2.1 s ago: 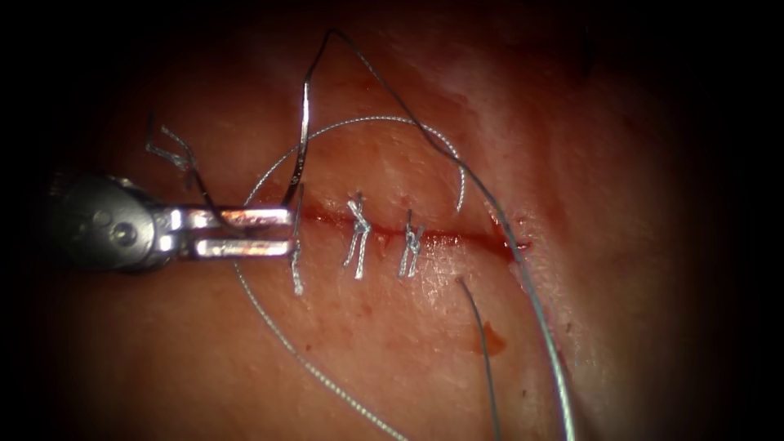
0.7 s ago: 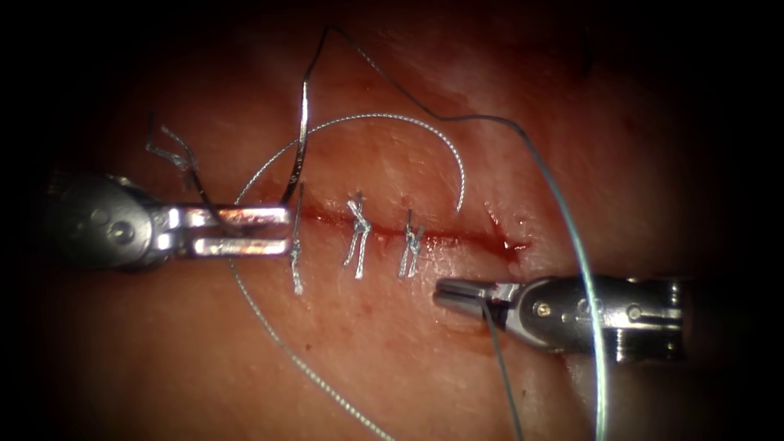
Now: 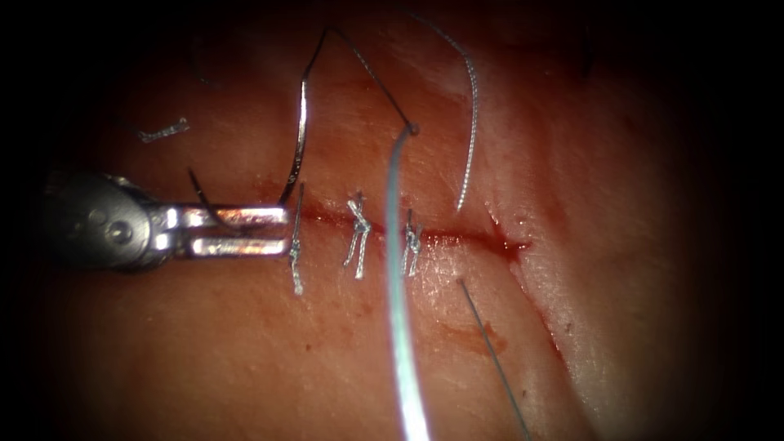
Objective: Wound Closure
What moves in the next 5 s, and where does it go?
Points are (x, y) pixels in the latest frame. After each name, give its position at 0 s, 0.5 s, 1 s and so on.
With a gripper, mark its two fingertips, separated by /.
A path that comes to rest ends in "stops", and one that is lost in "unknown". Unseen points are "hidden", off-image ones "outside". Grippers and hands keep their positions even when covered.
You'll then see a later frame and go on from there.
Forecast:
long braided suture thread: (429, 220) (358, 220) stops
right gripper: outside outside outside outside (457, 254)/(441, 310) outside outside outside (533, 251)/(513, 328) (477, 267)/(464, 317) (463, 308)/(459, 334)

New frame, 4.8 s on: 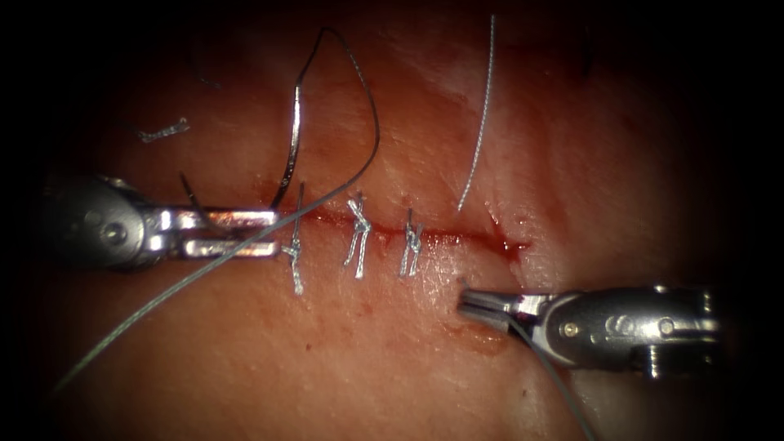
curved suture needle: (252, 173) (254, 173) (217, 104) (206, 107) (201, 128) (196, 149) stops
long braided suture thread: (360, 217) (353, 223) (324, 190) (318, 182) (318, 181) (318, 179) (318, 179) (318, 179) (318, 179) (318, 179) (324, 195)
left gripper: (276, 217)/(277, 249) (277, 217)/(278, 249) (237, 135)/(238, 159) outside outside outside outside (486, 312)/(446, 423) (534, 367)/(492, 439) (562, 432)/(519, 439) (490, 371)/(484, 388)
right gripper: (462, 295)/(459, 309) (466, 328)/(458, 371) (498, 309)/(483, 381) (517, 295)/(499, 374) (532, 282)/(513, 362) (548, 269)/(527, 350) (559, 258)/(538, 338) (571, 247)/(550, 326) (568, 251)/(548, 331) (567, 252)/(544, 331) (541, 244)/(519, 326)

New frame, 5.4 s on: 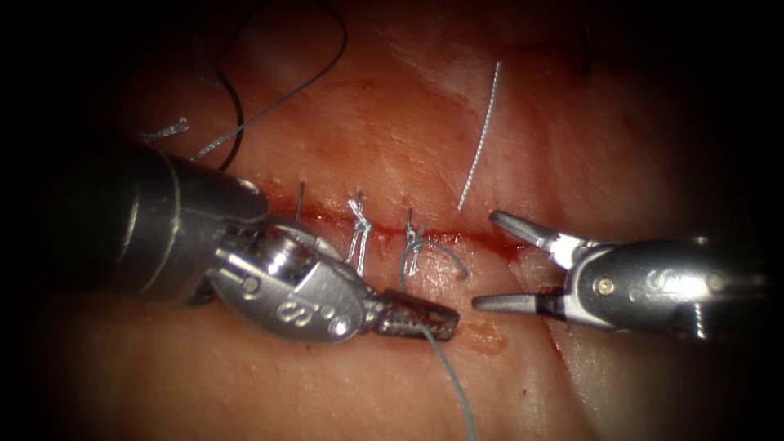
left gripper: (458, 317)/(452, 334) (459, 293)/(454, 311) (458, 301)/(454, 318) (469, 307)/(447, 366) (480, 312)/(439, 413) (494, 320)/(444, 439) (513, 334)/(466, 439) (532, 347)/(489, 439) (512, 357)/(481, 424) (431, 361)/(428, 381) (356, 296)/(354, 317)
right gripper: (491, 216)/(472, 303) (428, 202)/(423, 289) (388, 187)/(385, 274) (396, 193)/(394, 252) (403, 198)/(403, 229) (407, 198)/(407, 212) (406, 191)/(406, 204) (405, 183)/(405, 196) (414, 185)/(414, 197) (437, 200)/(437, 213) (513, 183)/(516, 266)

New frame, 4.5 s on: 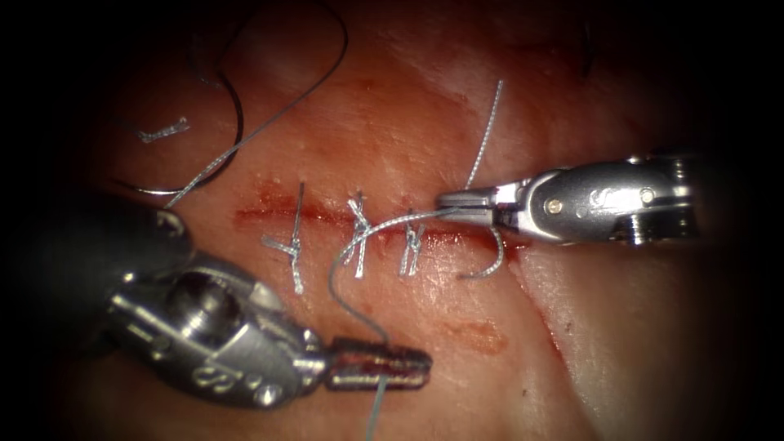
long braided suture thread: (325, 214) (318, 202) (311, 200) (321, 203) (324, 210) (338, 217) (346, 224) (356, 229) (338, 232) (312, 231) (306, 232)
left gripper: (431, 361)/(428, 381) (356, 296)/(354, 317) (343, 266)/(339, 288) (388, 246)/(384, 268) (434, 213)/(430, 232) (484, 243)/(481, 258) (502, 273)/(497, 290) (528, 305)/(523, 324) (528, 236)/(523, 256) (505, 123)/(500, 143) (492, 107)/(487, 125)
right gripper: (437, 200)/(437, 213) (513, 183)/(516, 266) (551, 173)/(548, 262) (501, 126)/(499, 135) (456, 155)/(454, 165) (442, 152)/(440, 163) (429, 121)/(419, 183) (428, 118)/(414, 191) (425, 145)/(414, 220) (413, 181)/(403, 259) (412, 196)/(404, 273)

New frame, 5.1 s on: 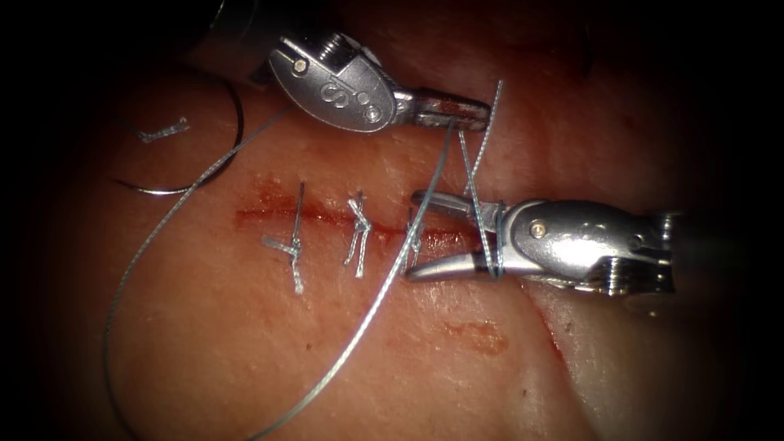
long braided suture thread: (306, 233) (309, 235) (312, 237) (315, 240) (318, 241) (321, 245) (318, 239) (316, 239) (316, 239) (299, 245) (318, 225)
left gripper: (490, 109)/(485, 126) (475, 137)/(471, 153) (461, 166)/(457, 181) (456, 198)/(453, 212) (467, 235)/(463, 249) (485, 247)/(480, 265) (496, 223)/(491, 236) (496, 219)/(492, 233) (491, 217)/(487, 232) (450, 130)/(446, 144) (437, 54)/(434, 69)
right gripper: (413, 197)/(405, 274) (424, 185)/(419, 260) (435, 174)/(432, 246) (447, 164)/(441, 231) (459, 158)/(445, 213) (477, 165)/(457, 213) (489, 154)/(459, 191) (471, 144)/(439, 178) (458, 150)/(449, 163) (464, 205)/(458, 214) (455, 243)/(449, 254)

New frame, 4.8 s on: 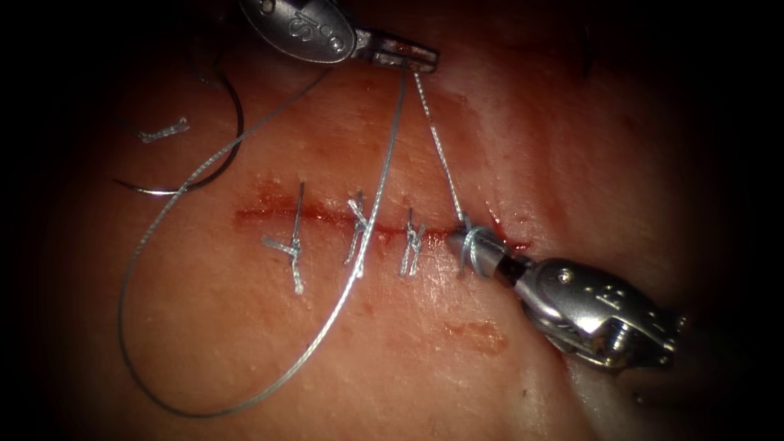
long braided suture thread: (294, 235) (354, 210) (402, 188) (401, 181) (398, 181) (398, 184) (383, 194) (358, 208) (323, 240) (338, 253) (350, 252)
left gripper: (437, 54)/(434, 69) outside outside outside outside outside outside (467, 0)/(463, 0) (444, 87)/(440, 105) (437, 243)/(431, 266) (426, 265)/(422, 285)
right gripper: (453, 230)/(447, 240) (459, 263)/(451, 274) (463, 292)/(454, 305) (456, 308)/(447, 321) (436, 326)/(427, 338) (428, 342)/(420, 356) (459, 341)/(445, 377) (515, 327)/(492, 402) (428, 247)/(404, 315) (357, 187)/(349, 209) (363, 136)/(356, 163)

